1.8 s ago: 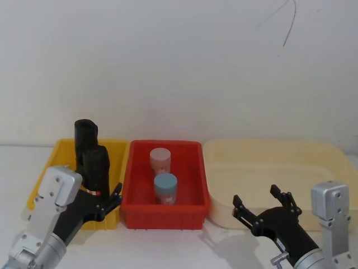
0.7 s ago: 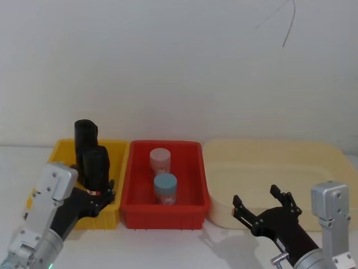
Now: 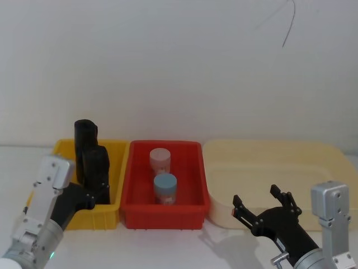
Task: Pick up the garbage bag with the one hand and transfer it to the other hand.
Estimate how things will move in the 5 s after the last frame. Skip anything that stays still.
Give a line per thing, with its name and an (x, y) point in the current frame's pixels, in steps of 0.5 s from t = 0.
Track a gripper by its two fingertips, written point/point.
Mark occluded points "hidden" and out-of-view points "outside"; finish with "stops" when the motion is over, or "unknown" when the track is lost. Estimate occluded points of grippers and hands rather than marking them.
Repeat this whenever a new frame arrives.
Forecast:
black garbage bag roll: (97, 179) (97, 179) (97, 178) (99, 167) (116, 141) (152, 127) (195, 135) (223, 149) (232, 154) (236, 156) (237, 157)
robot's left gripper: (71, 165)/(107, 179) (80, 158)/(115, 171) (93, 153)/(114, 160) (95, 144)/(113, 150) (116, 113)/(133, 121) (155, 96)/(172, 107) (201, 105)/(216, 118) (232, 121)/(247, 135) (242, 126)/(256, 141) (245, 128)/(259, 142) (246, 128)/(260, 142)
robot's right gripper: (235, 198)/(271, 187) (235, 198)/(271, 187) (235, 198)/(271, 187) (235, 198)/(271, 187) (235, 198)/(271, 187) (235, 198)/(271, 187) (235, 198)/(271, 187) (235, 198)/(271, 187) (235, 198)/(271, 187) (227, 185)/(263, 171) (215, 176)/(251, 160)

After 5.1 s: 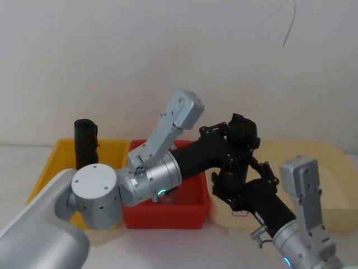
black garbage bag roll: (237, 157) (237, 157) (238, 157) (247, 156) (274, 151) (313, 151) (325, 180) stops
robot's left gripper: (246, 128)/(260, 143) (246, 128)/(260, 143) (246, 128)/(260, 143) (242, 125)/(264, 147) (239, 122)/(266, 150) (239, 122)/(266, 150) (233, 119)/(260, 147) (201, 111)/(231, 136) (151, 103)/(185, 123) (96, 102)/(135, 117) (66, 109)/(107, 119)
robot's right gripper: (213, 174)/(248, 158) (210, 168)/(240, 155) (216, 164)/(234, 157) (221, 162)/(239, 156) (252, 157)/(270, 152) (297, 147)/(316, 143) (309, 138)/(342, 128) (281, 110)/(316, 95) (237, 121)/(269, 103) (197, 146)/(228, 128) (165, 164)/(195, 146)

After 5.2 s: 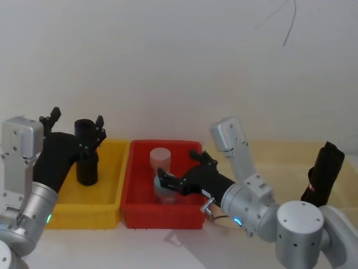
small jar with blue lid: (166, 190) (166, 190) (166, 189) (165, 189) (165, 188) (164, 187) (173, 175) (188, 154) (202, 133) (224, 150) (248, 176)
robot's left gripper: (61, 110)/(102, 120) (55, 112)/(97, 121) stops
robot's right gripper: (158, 171)/(188, 153) (162, 179)/(190, 161) (163, 187)/(189, 166) (160, 184)/(185, 164) (155, 186)/(180, 166) (152, 187)/(175, 170) (152, 186)/(168, 174) (152, 169)/(169, 157) (185, 126)/(204, 115) (231, 130)/(250, 119) (244, 158)/(269, 143)

